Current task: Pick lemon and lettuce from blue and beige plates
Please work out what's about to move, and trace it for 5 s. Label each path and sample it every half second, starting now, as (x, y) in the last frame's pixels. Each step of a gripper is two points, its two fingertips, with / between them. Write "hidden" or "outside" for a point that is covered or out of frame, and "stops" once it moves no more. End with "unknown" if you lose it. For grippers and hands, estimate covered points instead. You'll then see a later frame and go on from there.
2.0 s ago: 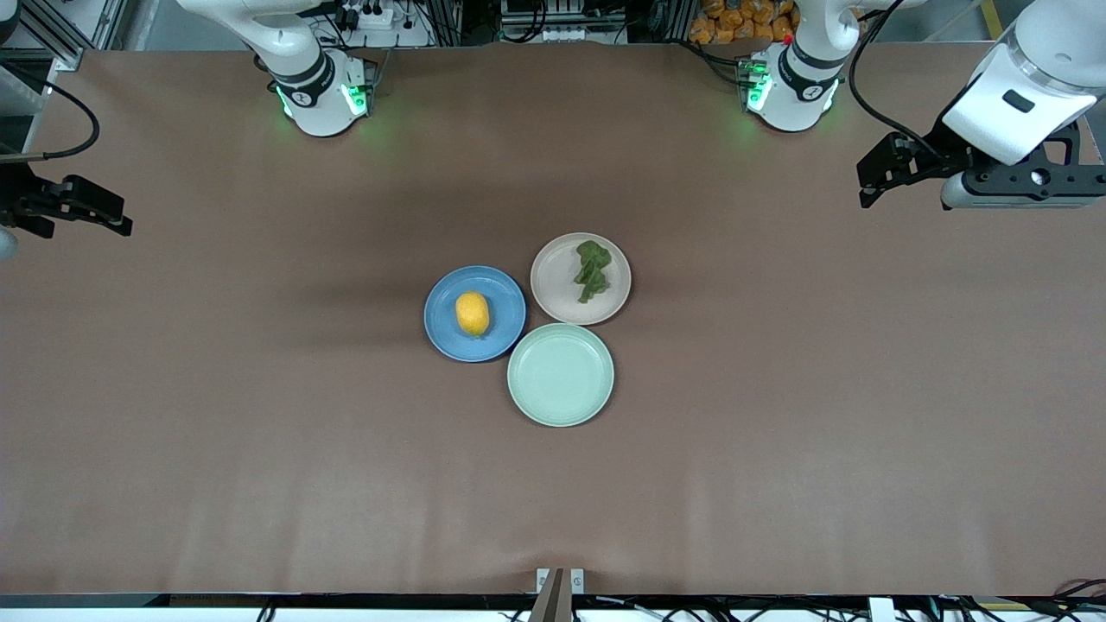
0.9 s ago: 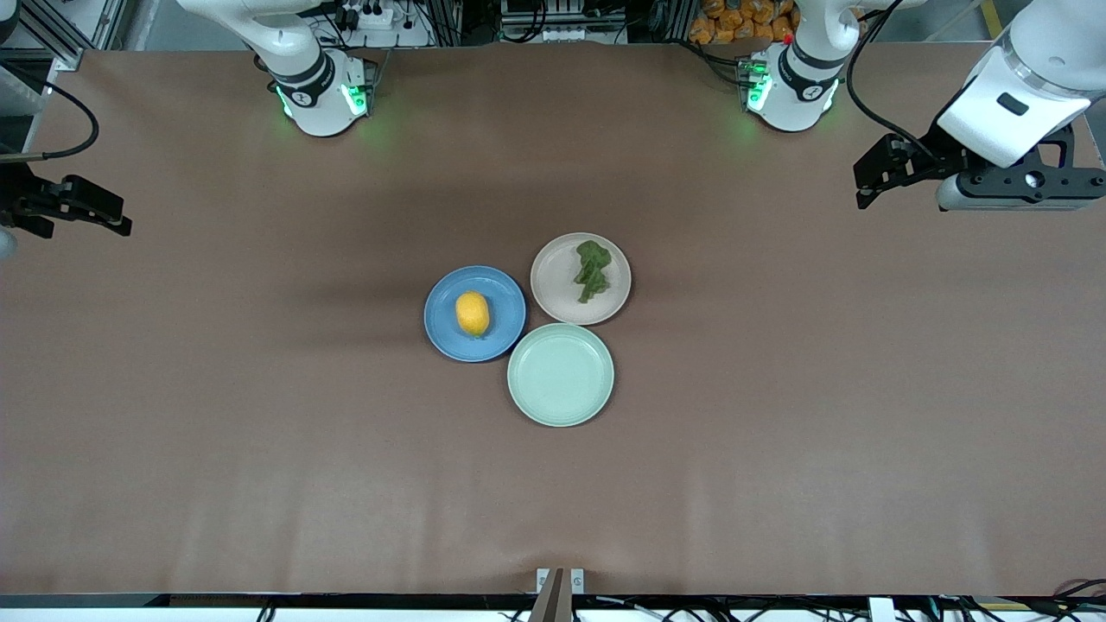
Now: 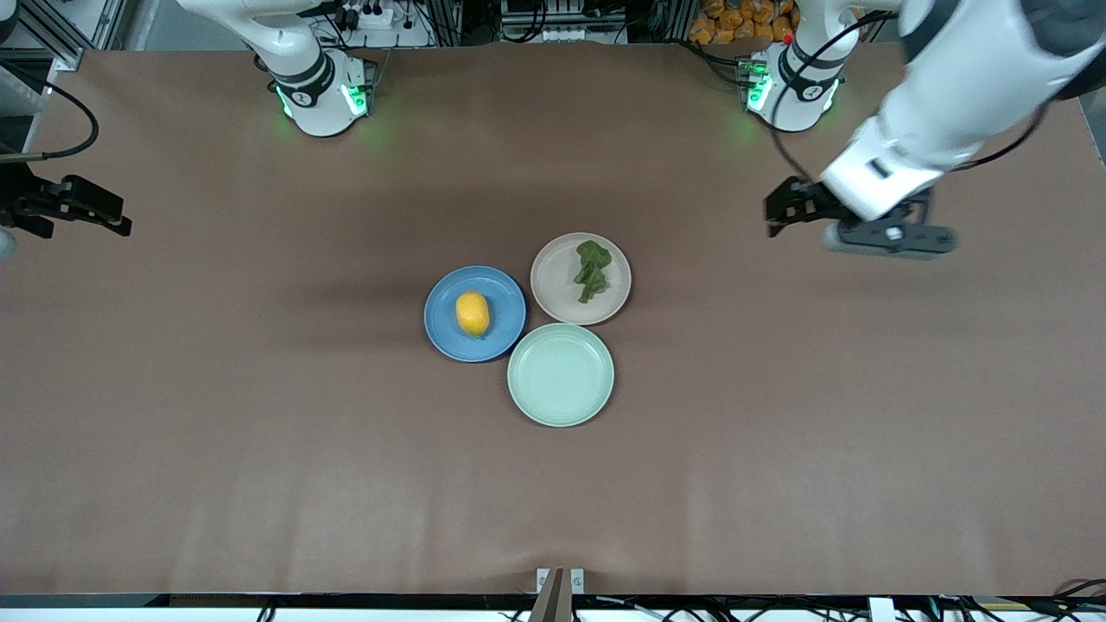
robot's left gripper: (769, 234)/(833, 240) (698, 254)/(755, 254) (626, 266)/(677, 261) (593, 270)/(640, 262) (585, 269)/(630, 261) (575, 269)/(619, 261) (572, 264)/(615, 258) (586, 270)/(607, 268) (589, 276)/(591, 276) (593, 284)/(595, 283) (638, 309)/(640, 309)
robot's right gripper: (56, 232)/(127, 229) (57, 232)/(128, 230) (71, 234)/(142, 230) (119, 249)/(187, 241) (170, 260)/(234, 251) (228, 281)/(290, 273) (289, 303)/(348, 296) (353, 323)/(409, 317) (399, 332)/(451, 328) (422, 333)/(471, 331) (431, 328)/(478, 326)

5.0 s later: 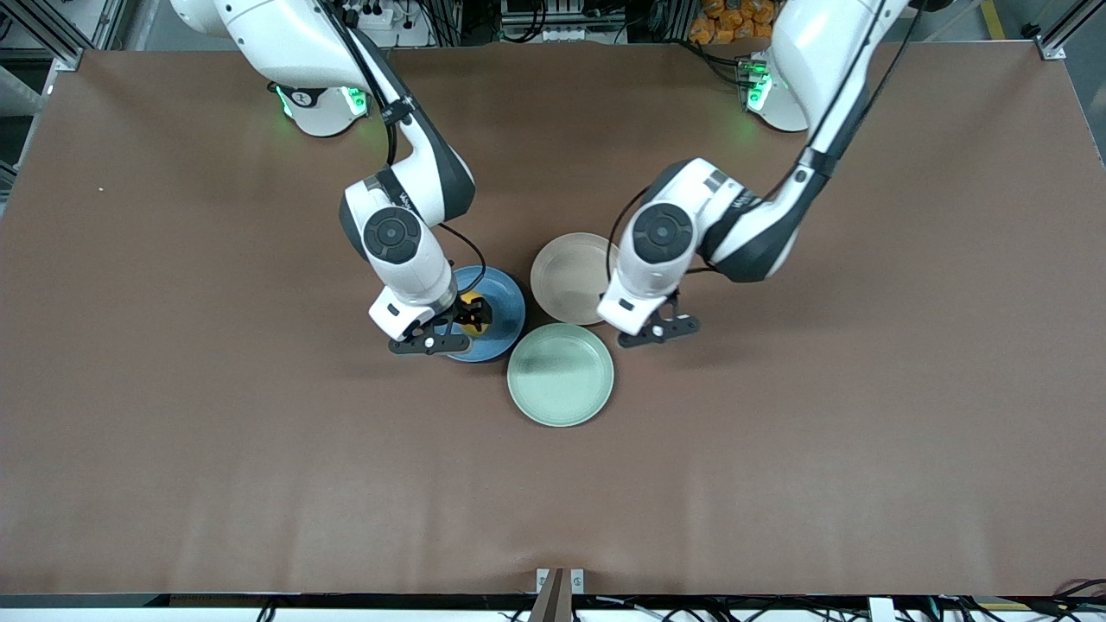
yellow lemon: (472, 313) (472, 313) (472, 313) (472, 313) (472, 313) (472, 313) (472, 313) (461, 320) (442, 332) (420, 343) (381, 350)
robot's left gripper: (634, 308)/(636, 307) (683, 331)/(685, 330) (737, 352)/(739, 352) (775, 362)/(777, 362) (762, 363)/(793, 361) (752, 350)/(802, 349) (773, 323)/(824, 320) (788, 305)/(842, 299) (813, 309)/(871, 302) (834, 284)/(898, 280) (851, 238)/(921, 237)
robot's right gripper: (430, 329)/(477, 326) (441, 322)/(487, 319) (443, 321)/(488, 318) (452, 318)/(496, 314) (456, 320)/(499, 316) (458, 319)/(497, 316) (465, 320)/(491, 318) (458, 319)/(485, 318) (437, 332)/(466, 333) (411, 341)/(441, 341) (371, 354)/(401, 352)

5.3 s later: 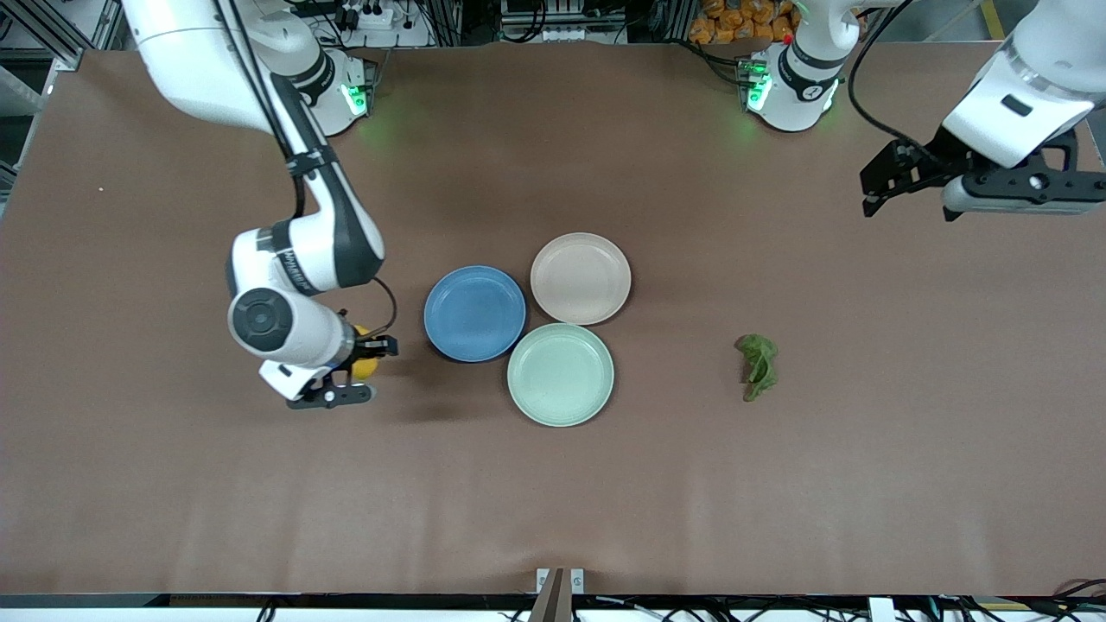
yellow lemon: (359, 354) (284, 354) (250, 352) (248, 352) (254, 351) stops
robot's right gripper: (351, 356)/(381, 353) (275, 359)/(303, 352) (240, 358)/(269, 351) (239, 358)/(266, 352) (248, 354)/(274, 349) (254, 357)/(280, 353) (242, 362)/(285, 355) (232, 367)/(276, 360) (211, 357)/(258, 352) (168, 326)/(220, 321) (132, 306)/(190, 300)

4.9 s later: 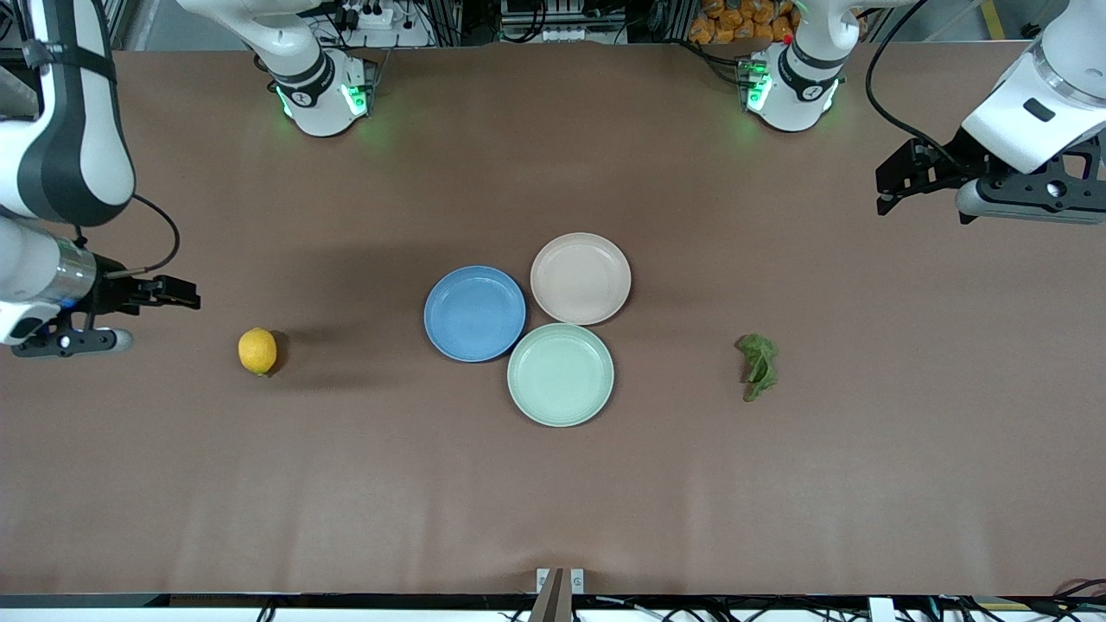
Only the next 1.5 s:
robot's right gripper: (140, 309)/(196, 303) (117, 292)/(177, 284) (77, 259)/(143, 251) (57, 233)/(126, 229)

